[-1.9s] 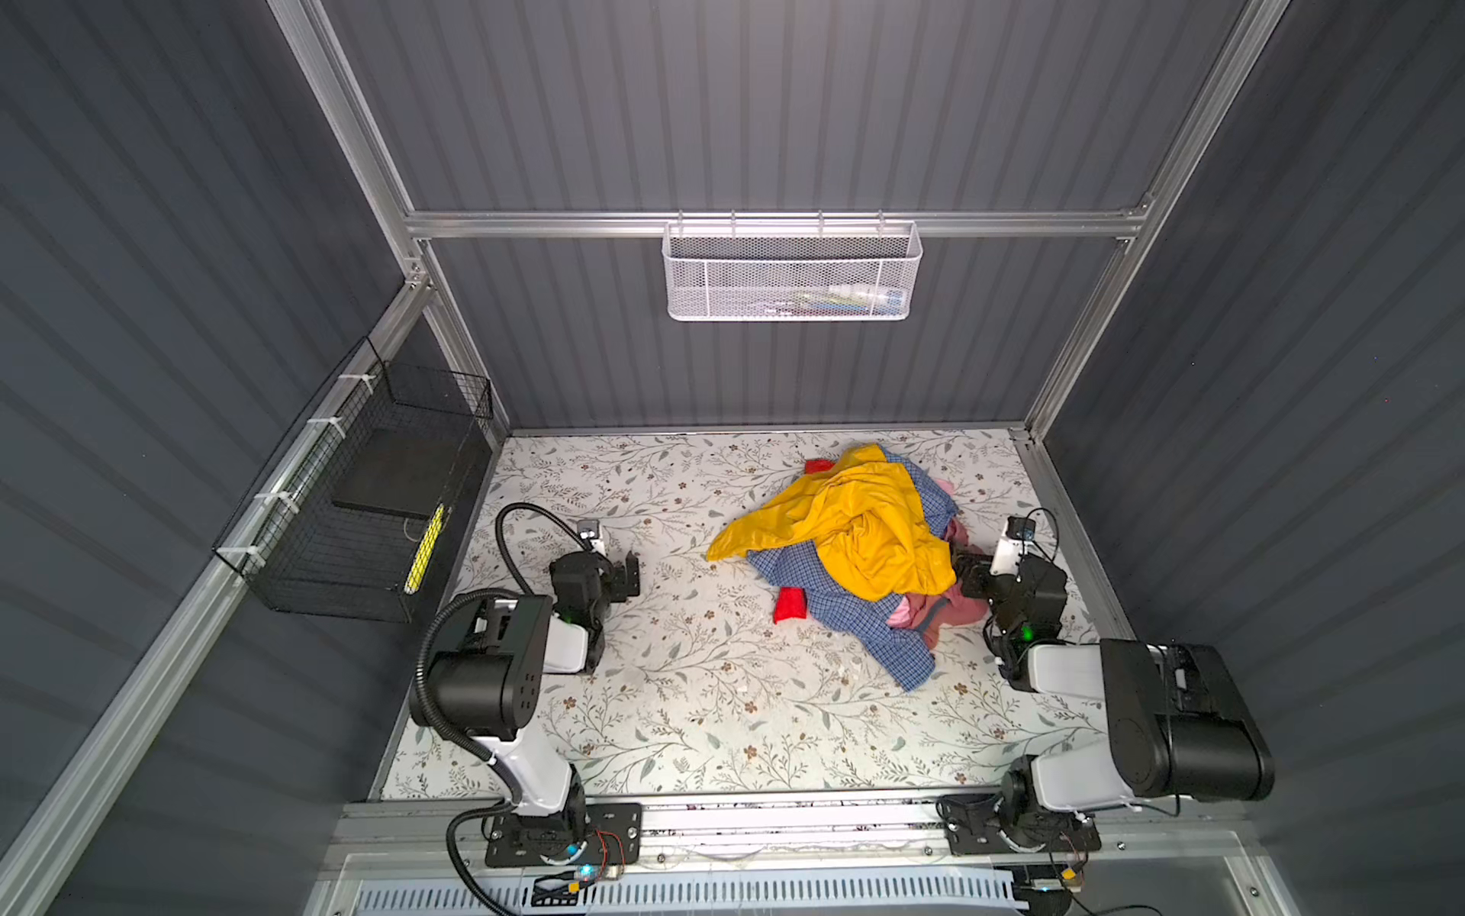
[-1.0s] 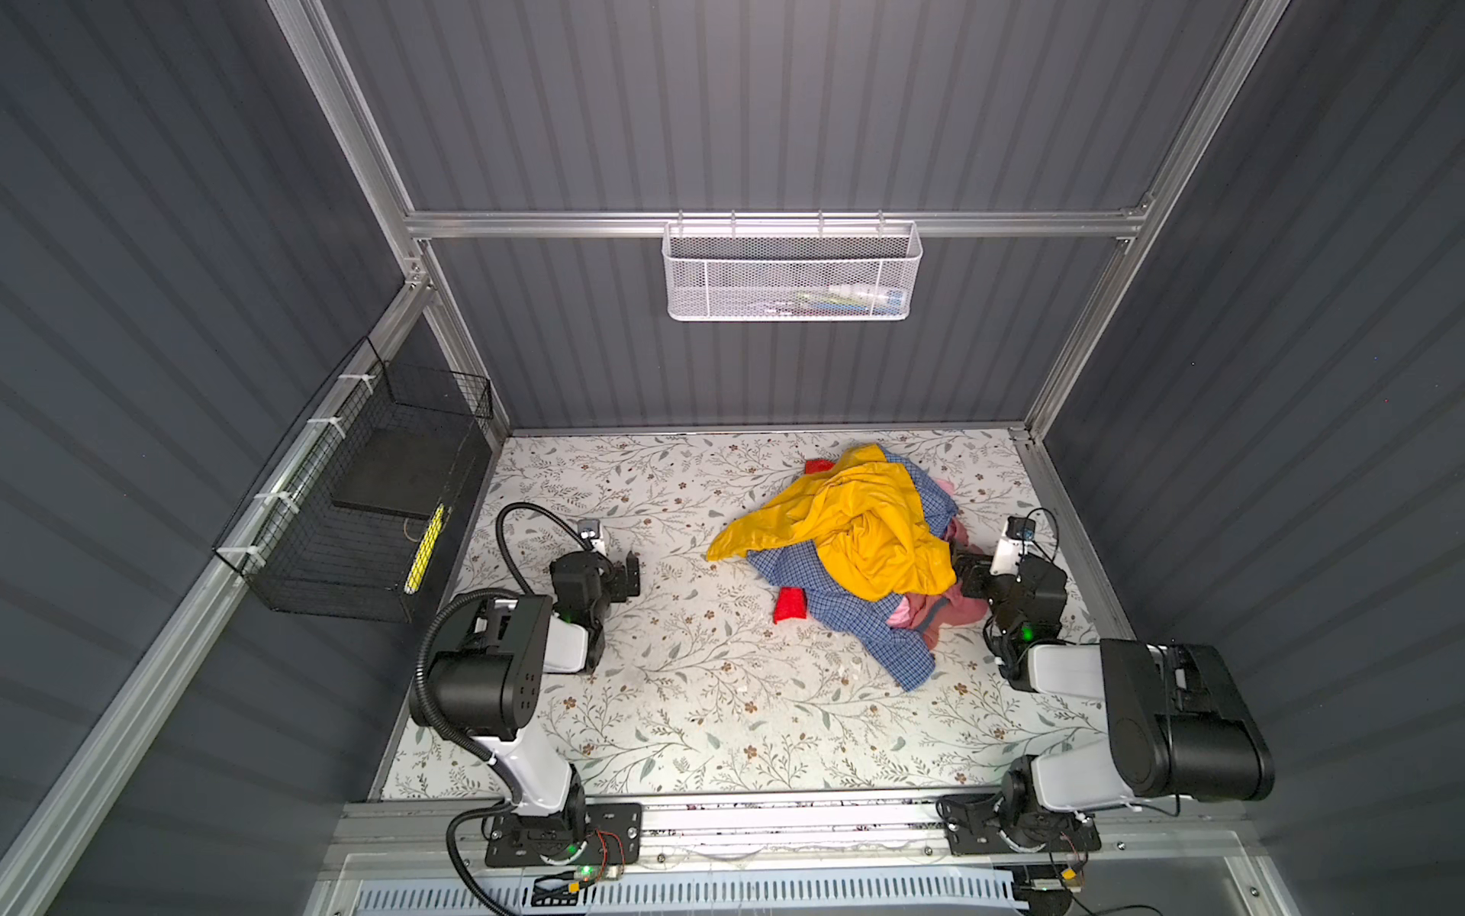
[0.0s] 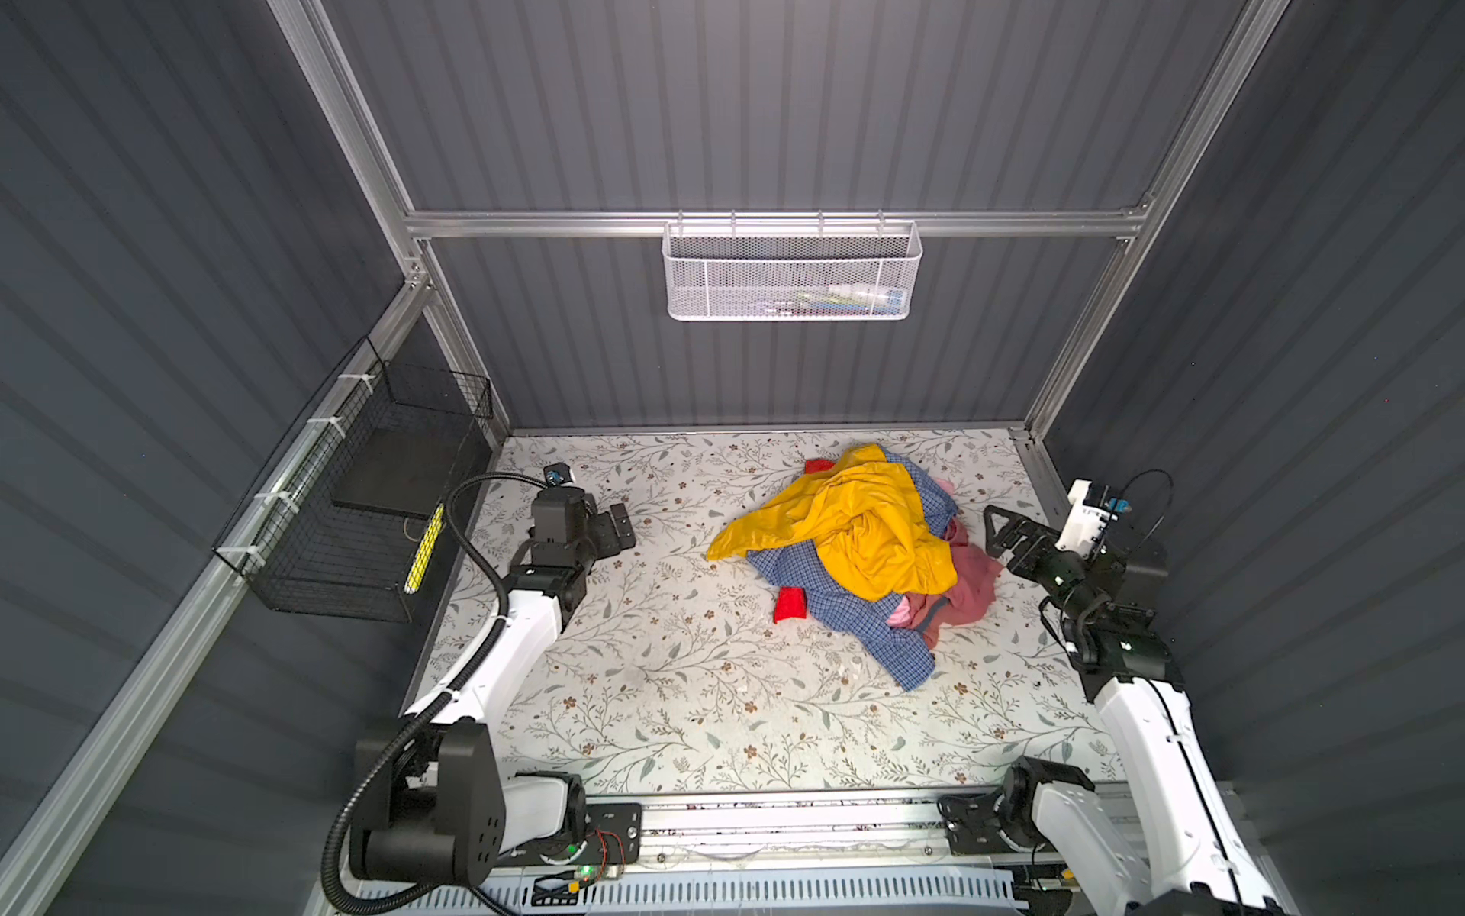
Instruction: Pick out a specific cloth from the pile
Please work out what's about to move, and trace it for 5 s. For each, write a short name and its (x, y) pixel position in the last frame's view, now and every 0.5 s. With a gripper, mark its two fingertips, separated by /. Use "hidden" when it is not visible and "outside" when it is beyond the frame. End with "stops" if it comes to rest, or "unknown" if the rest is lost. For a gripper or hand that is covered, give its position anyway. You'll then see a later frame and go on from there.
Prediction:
red cloth: (801, 559) (801, 559) (801, 559) (801, 559) (801, 559) (801, 559) (801, 559) (801, 559) (804, 545) (811, 535) (820, 517)
yellow cloth: (852, 520) (852, 520) (852, 520) (852, 520) (852, 520) (852, 520) (852, 520) (852, 520) (852, 508) (863, 500) (894, 504)
robot's left gripper: (569, 527)/(624, 513) (608, 563)/(664, 552) (615, 569)/(671, 558) (603, 574)/(660, 560) (593, 580)/(651, 565) (588, 584)/(647, 569) (587, 585)/(646, 570) (587, 585)/(646, 570) (587, 585)/(646, 570) (589, 587)/(647, 571) (598, 591)/(656, 577)
robot's right gripper: (986, 510)/(1033, 529) (911, 561)/(961, 554) (819, 623)/(865, 581) (782, 651)/(813, 605) (769, 629)/(796, 597) (774, 619)/(797, 596) (775, 615)/(803, 591) (778, 611)/(789, 602) (790, 569)/(794, 567) (818, 524)/(822, 522) (855, 485)/(859, 483)

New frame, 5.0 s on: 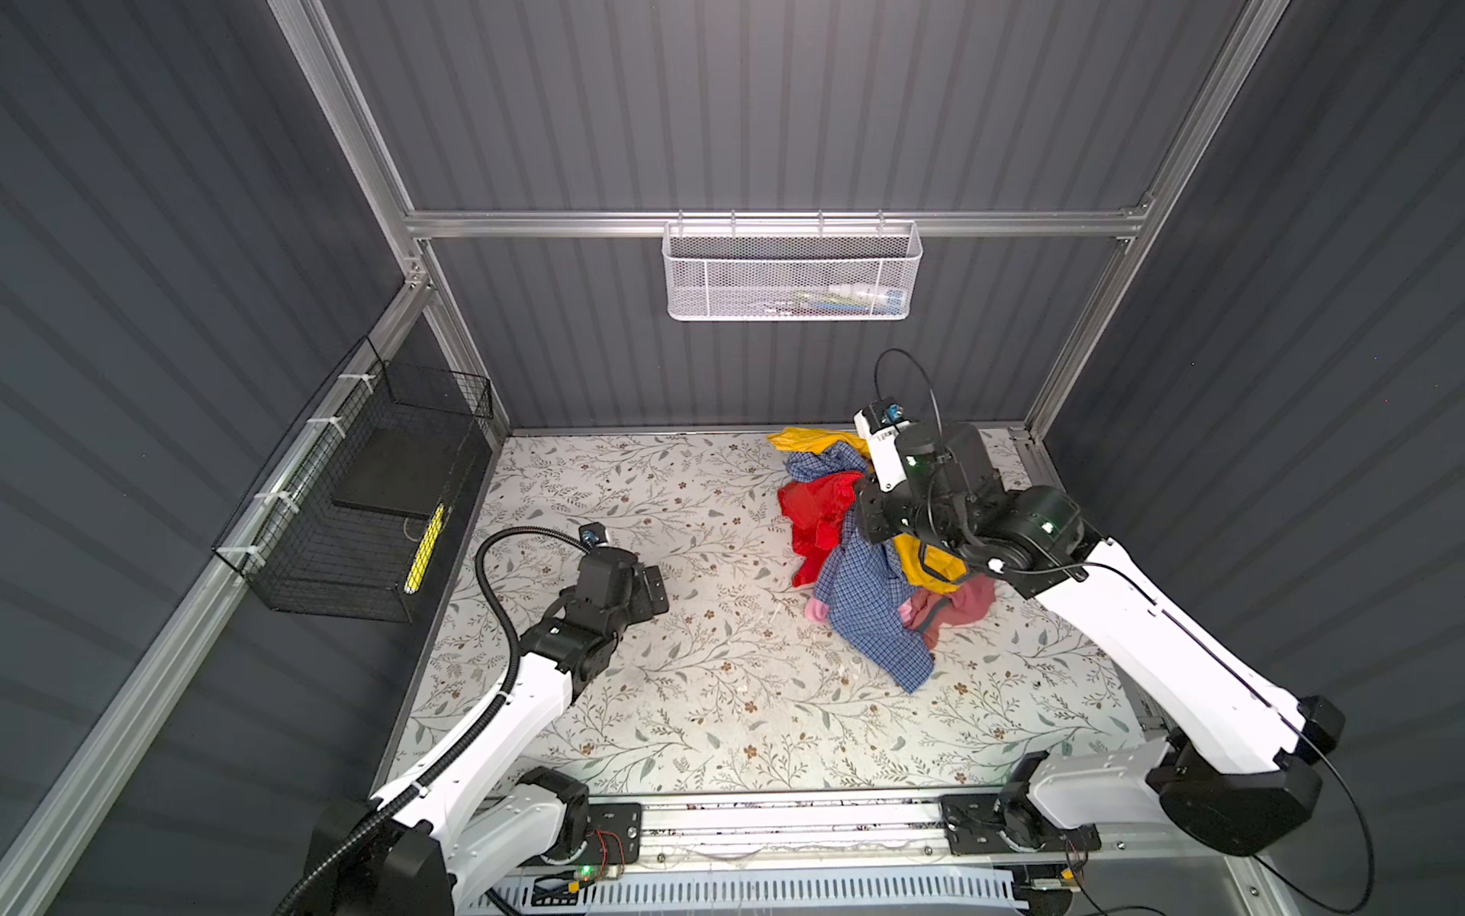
red cloth: (820, 518) (826, 505) (835, 498) (835, 503) (837, 505) (837, 506) (820, 518) (796, 539) (790, 542) (760, 538) (659, 474)
yellow cloth: (893, 504) (906, 506) (919, 509) (911, 516) (905, 519) (902, 519) (897, 509) (888, 494) (883, 485) (871, 477) (870, 476)
light pink cloth: (858, 611) (858, 611) (858, 611) (858, 611) (858, 611) (858, 611) (855, 622) (842, 641) (838, 646) (838, 646) (829, 633)
robot's left gripper: (597, 591)/(655, 577) (619, 580)/(675, 569) (670, 559)/(724, 558) (777, 501)/(827, 518) (821, 487)/(849, 500) (815, 495)/(819, 497) (793, 486)/(795, 487) (771, 457)/(773, 458) (782, 443)/(784, 444) (714, 426)/(716, 427) (628, 322)/(631, 323)
robot's right gripper: (854, 486)/(858, 485) (871, 462)/(875, 461) (885, 438)/(889, 437) (874, 455)/(877, 453) (883, 467)/(886, 466) (900, 471)/(903, 470) (866, 504)/(915, 493) (857, 529)/(905, 518) (843, 559)/(893, 556) (849, 553)/(897, 558) (859, 554)/(910, 563)

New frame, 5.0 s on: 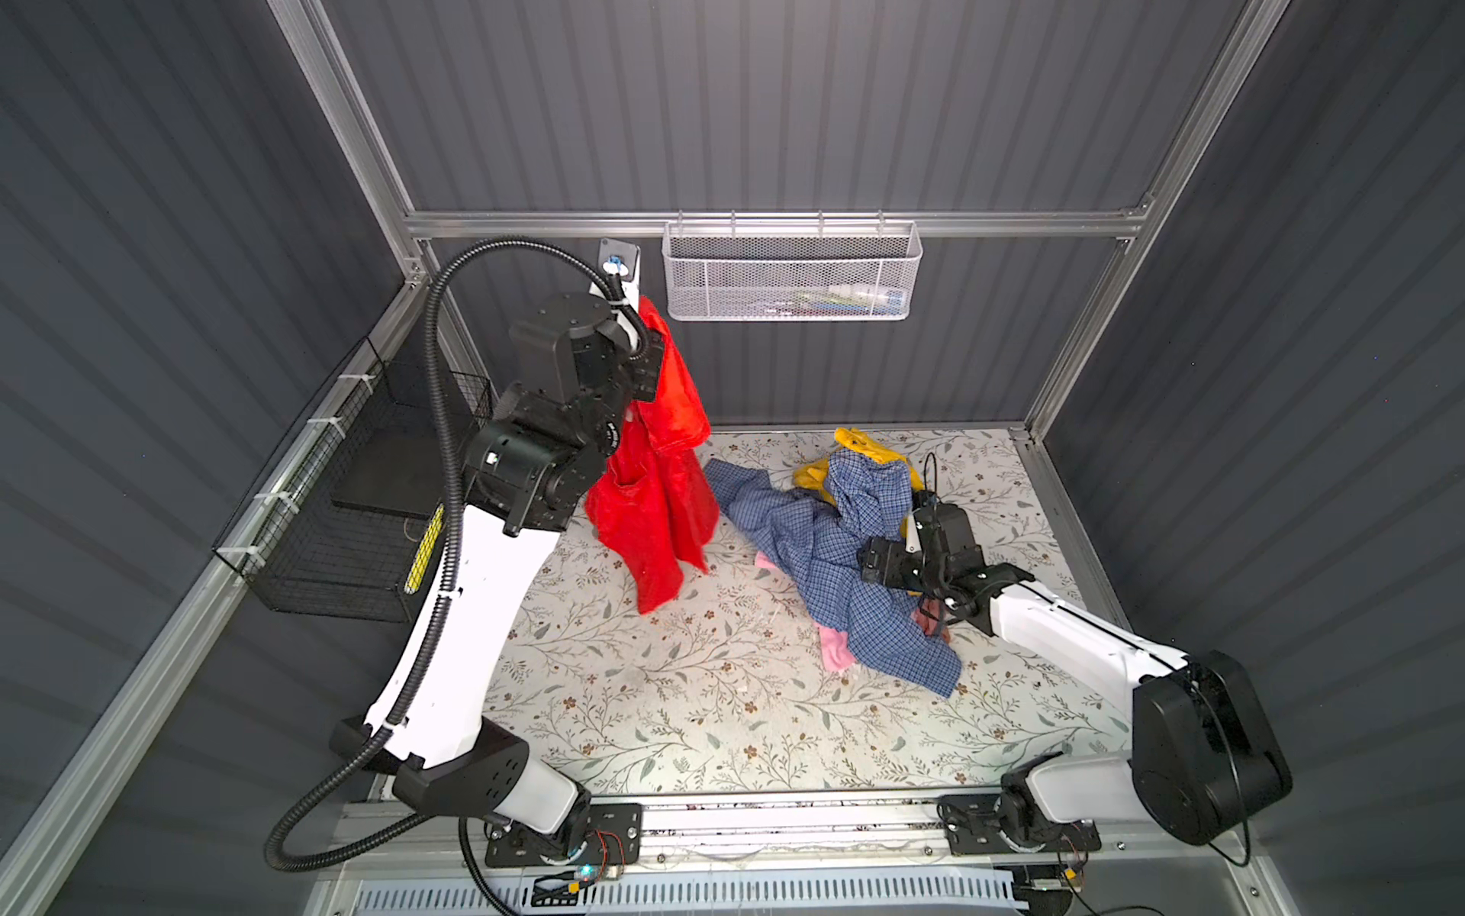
red cloth: (652, 469) (630, 465) (662, 524) (626, 542) (596, 547) (596, 554) (605, 560) (612, 565) stops
yellow cloth: (870, 476) (870, 476) (868, 485) (859, 497) (840, 504) (832, 506) (835, 508) (839, 510) (842, 513) stops
robot's left gripper: (622, 316)/(625, 316) (600, 331)/(603, 331) (577, 398)/(579, 399) (490, 446)/(492, 446) (459, 450)/(462, 450) (491, 446)/(493, 447) (592, 523)/(594, 523) (605, 567)/(610, 568) (576, 597)/(618, 594) (565, 565)/(626, 561) (589, 550)/(646, 554)
robot's right gripper: (859, 554)/(910, 563) (859, 555)/(910, 563) (866, 550)/(918, 557) (873, 558)/(928, 564) (843, 567)/(898, 559) (844, 547)/(902, 537) (859, 538)/(919, 529) (864, 543)/(925, 534) (870, 548)/(931, 539) (881, 545)/(943, 536) (884, 545)/(946, 537)

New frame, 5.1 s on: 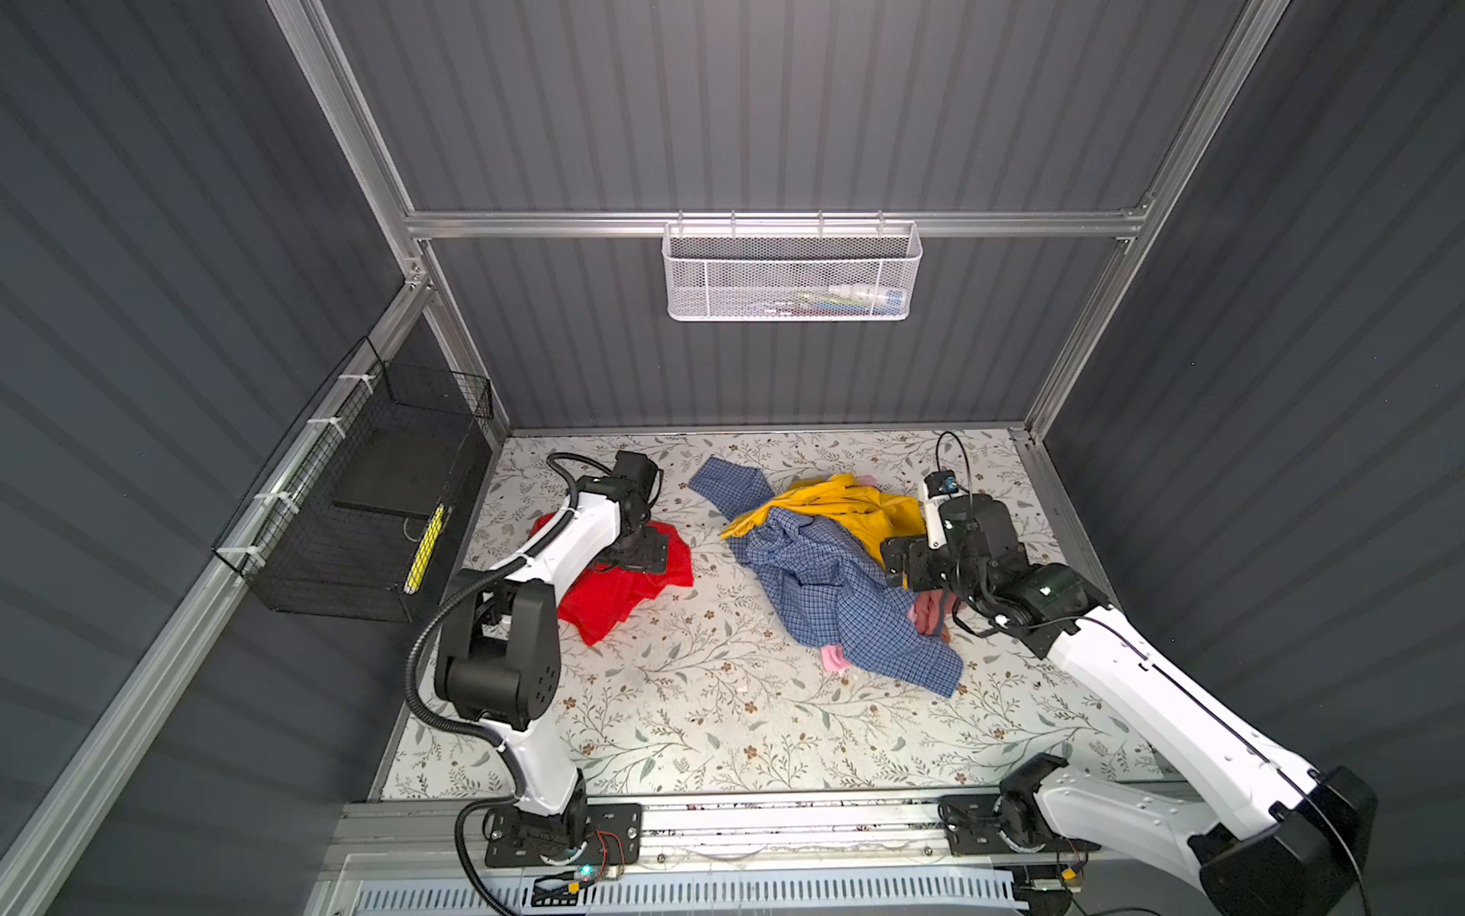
red cloth: (611, 572) (604, 572) (600, 570) (628, 529) (656, 487) (642, 485) (618, 492) (593, 500) stops
robot's left gripper: (597, 560)/(652, 565) (606, 577)/(657, 585) (636, 581)/(639, 582) (632, 563)/(635, 563) (612, 462)/(615, 462) (569, 421)/(572, 421) (564, 437)/(567, 437) (572, 516)/(575, 517) (556, 526)/(595, 528) (538, 493)/(593, 492) (532, 536)/(593, 528)
robot's right gripper: (882, 547)/(944, 539) (882, 554)/(943, 545) (883, 556)/(945, 546) (889, 552)/(952, 543) (892, 548)/(956, 540) (895, 547)/(959, 539) (899, 549)/(963, 542) (902, 556)/(967, 548) (904, 558)/(969, 549) (922, 554)/(989, 544) (930, 560)/(997, 549)

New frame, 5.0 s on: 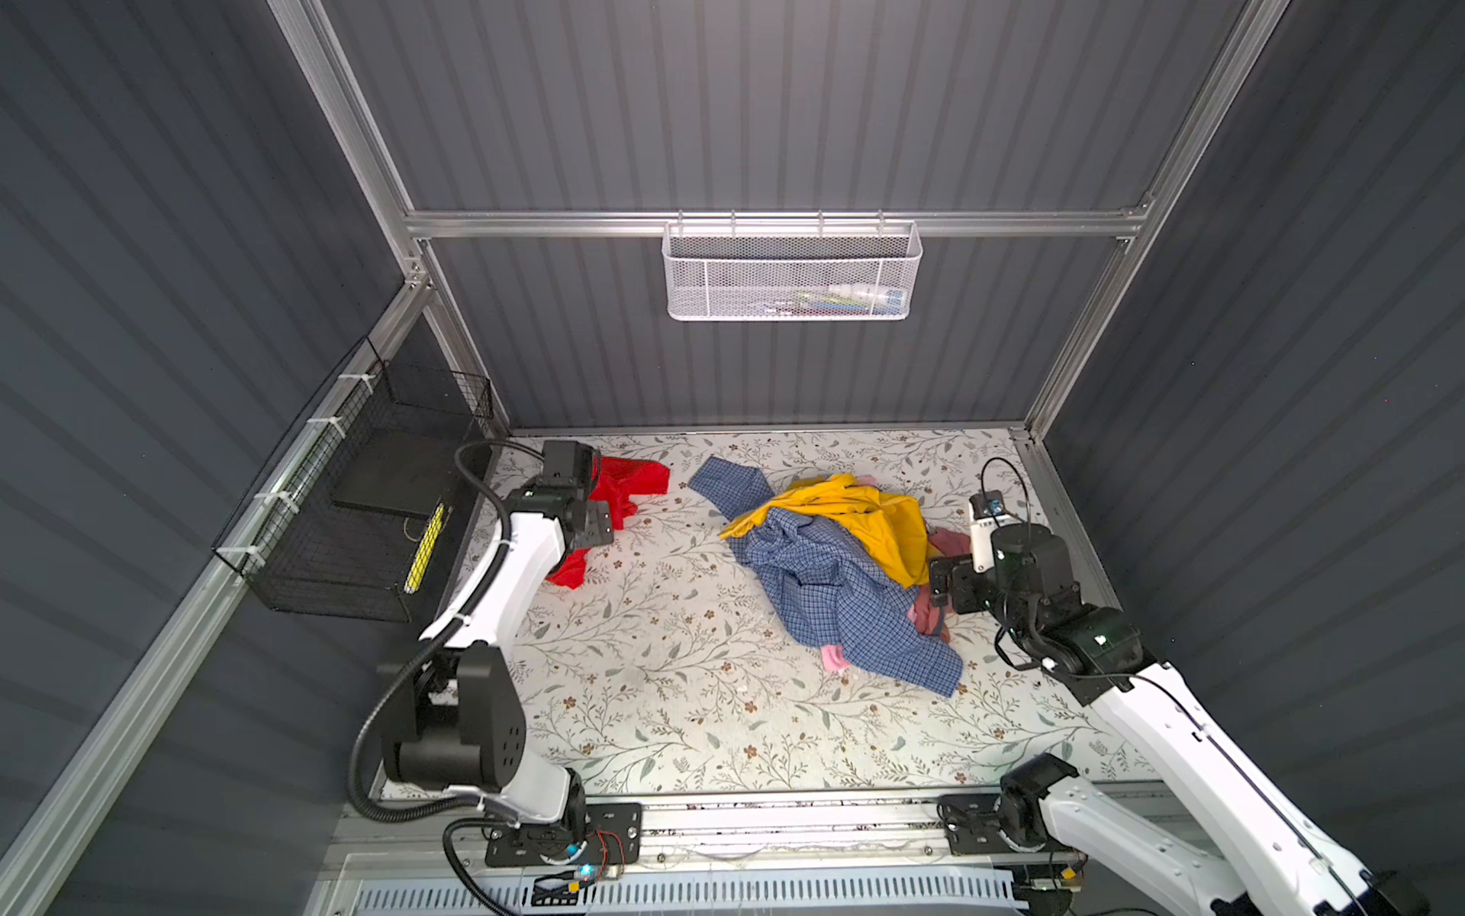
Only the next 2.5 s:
robot's left gripper: (532, 536)/(593, 528) (556, 572)/(618, 564) (550, 576)/(612, 567) (563, 556)/(620, 552) (558, 574)/(612, 567) (559, 562)/(612, 554)
robot's right gripper: (930, 560)/(997, 549) (947, 573)/(1015, 569) (951, 578)/(1015, 582) (946, 551)/(1006, 554) stops

